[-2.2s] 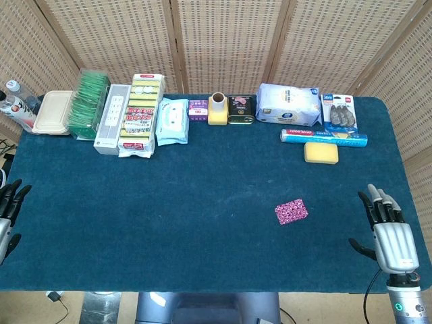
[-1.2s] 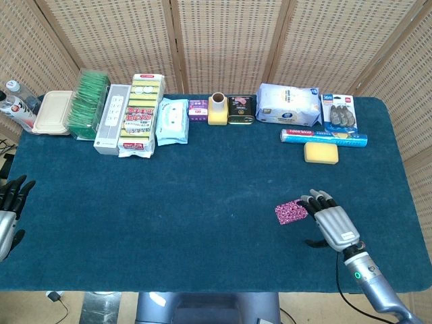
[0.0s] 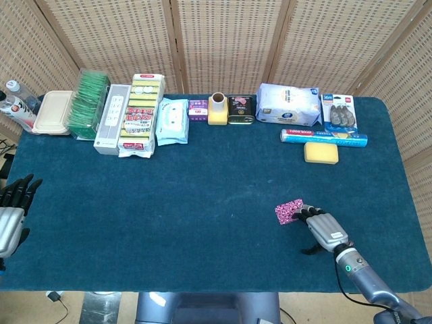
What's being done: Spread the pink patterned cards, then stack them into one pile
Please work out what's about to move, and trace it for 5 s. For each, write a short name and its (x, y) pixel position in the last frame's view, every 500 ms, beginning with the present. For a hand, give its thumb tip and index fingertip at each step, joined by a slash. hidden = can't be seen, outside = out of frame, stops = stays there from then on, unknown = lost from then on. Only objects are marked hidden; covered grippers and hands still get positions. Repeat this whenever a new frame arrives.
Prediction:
pink patterned card: (292, 211) (283, 207) (267, 201) (255, 196) (242, 188) (238, 182) stops
pink patterned card: hidden (286, 209) (271, 204) (274, 201) (263, 196) (256, 192) (256, 192) (256, 192) (256, 192) (256, 195) (256, 197)
right robot hand: (301, 251)/(292, 216) (293, 250)/(283, 216) (278, 242)/(269, 210) (264, 236)/(255, 204) (249, 228)/(241, 196) (243, 221)/(236, 188) (249, 215)/(243, 181) (262, 209)/(261, 178) (259, 219)/(255, 190) (259, 227)/(257, 200) (259, 225)/(257, 193)

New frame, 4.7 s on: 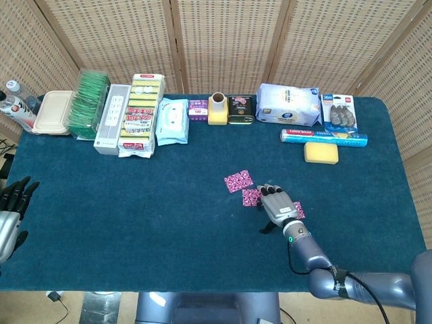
right robot hand: (260, 231)/(258, 204) (259, 221)/(256, 186) (257, 213)/(259, 177) (273, 214)/(268, 179) (292, 222)/(281, 189) (293, 223)/(282, 191) (294, 222)/(282, 193) (294, 221)/(281, 195) stops

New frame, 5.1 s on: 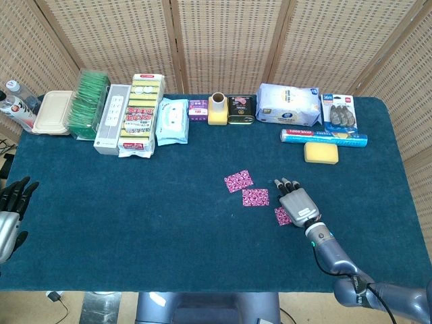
pink patterned card: (289, 214) (286, 215) (265, 207) (257, 200) stops
right robot hand: (292, 223)/(278, 197) (288, 225)/(275, 197) (269, 217)/(259, 191) (261, 209)/(253, 183) (263, 206)/(256, 179) (261, 207)/(255, 180) (261, 208)/(254, 181) (260, 208)/(253, 181) (258, 209)/(250, 182) (251, 207)/(243, 179) (239, 200)/(228, 171)

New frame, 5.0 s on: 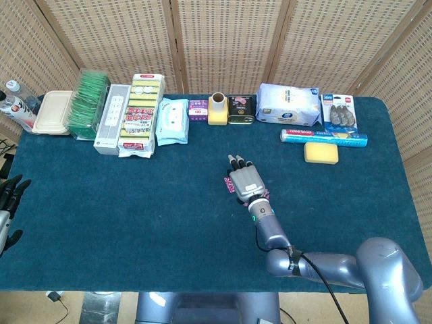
robot's right hand: (234, 172) (229, 168) (228, 168) (229, 167) (229, 167) (230, 167) (228, 167) (230, 167) (234, 165) stops

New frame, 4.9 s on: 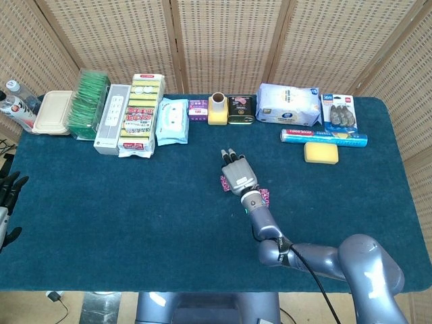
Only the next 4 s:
pink patterned card: (234, 181) (250, 182) (258, 194) (256, 196) stops
left robot hand: (21, 227)/(28, 177) (22, 231)/(31, 180) (23, 235)/(33, 185) (22, 234)/(32, 184) (22, 234)/(32, 184) (21, 234)/(29, 184) (20, 234)/(28, 184) (19, 234)/(27, 184) (22, 236)/(32, 187)
right robot hand: (236, 193)/(223, 167) (252, 195)/(241, 167) (261, 205)/(254, 178) (258, 207)/(252, 180) (258, 207)/(250, 181) (256, 207)/(249, 181) (255, 208)/(247, 180) (254, 209)/(245, 179) (255, 204)/(243, 168)

